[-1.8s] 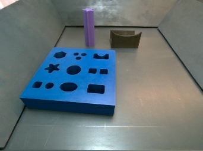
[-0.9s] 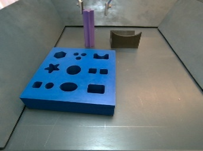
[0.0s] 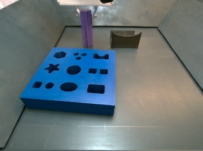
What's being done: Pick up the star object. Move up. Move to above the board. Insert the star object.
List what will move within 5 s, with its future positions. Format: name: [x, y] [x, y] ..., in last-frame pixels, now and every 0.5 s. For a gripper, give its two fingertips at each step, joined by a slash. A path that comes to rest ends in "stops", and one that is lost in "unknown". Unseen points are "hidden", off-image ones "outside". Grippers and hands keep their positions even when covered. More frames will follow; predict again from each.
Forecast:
purple star peg: [87, 28] [86, 28] [87, 24] [87, 19] [90, 10] [94, 3] [95, 2] [95, 2] [96, 4] stops
gripper: [92, 24]/[84, 24] [92, 24]/[83, 24] [93, 23]/[84, 23] [93, 14]/[84, 13] [96, 2]/[87, 2] outside outside outside outside outside outside

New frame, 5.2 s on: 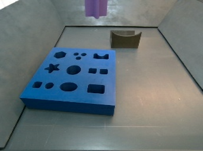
purple star peg: [96, 5] [88, 8] [81, 11] [73, 15] [59, 28] [48, 40] [45, 44] [44, 46] [46, 46] [50, 48] [56, 52]
blue board with shaped holes: [74, 79] [74, 79] [74, 79] [74, 79] [74, 79] [74, 79] [73, 79] [73, 79] [73, 79] [77, 81] [84, 83]
gripper: outside outside outside [83, 1]/outside [68, 23]/[55, 19] [55, 38]/[43, 33] [52, 42]/[40, 37] [51, 41]/[39, 37] [56, 41]/[43, 38] [54, 45]/[41, 42] [66, 50]/[54, 48]

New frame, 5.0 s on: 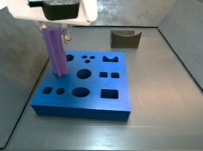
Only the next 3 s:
purple star peg: [56, 52] [58, 53] [58, 53] [54, 54] [46, 58] [41, 60] [42, 60]
blue board with shaped holes: [84, 83] [85, 82] [85, 82] [82, 83] [75, 86] [71, 87] [71, 87]
gripper: [66, 50]/[54, 48] [69, 50]/[57, 48] [64, 54]/[52, 52] [64, 54]/[52, 53] [52, 62]/[40, 60] stops

